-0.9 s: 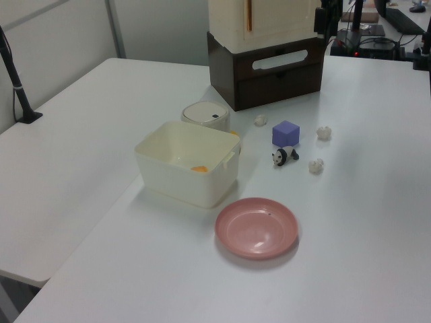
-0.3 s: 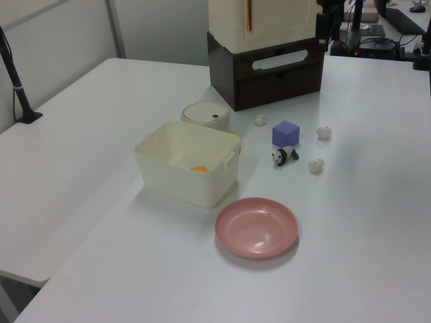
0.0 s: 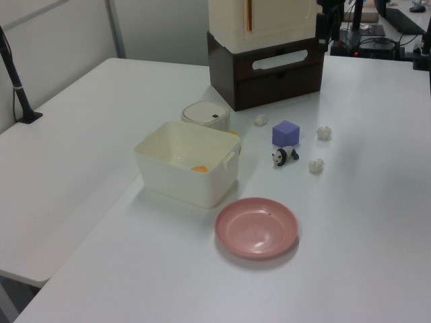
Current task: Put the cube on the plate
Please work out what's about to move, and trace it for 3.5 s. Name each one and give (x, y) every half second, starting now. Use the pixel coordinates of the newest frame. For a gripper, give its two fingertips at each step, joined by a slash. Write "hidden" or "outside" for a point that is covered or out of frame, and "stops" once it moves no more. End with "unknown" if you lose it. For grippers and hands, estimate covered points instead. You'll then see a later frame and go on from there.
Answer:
purple cube: (286, 135) (286, 135) (286, 135) (286, 135) (284, 132) (284, 113) (275, 151) (260, 212)
robot gripper: (323, 51)/(336, 40) (315, 62)/(329, 51) (294, 92)/(310, 80) (281, 132)/(300, 118) (277, 141)/(293, 127) (277, 121)/(292, 109) (269, 161)/(285, 145) (252, 212)/(272, 193)

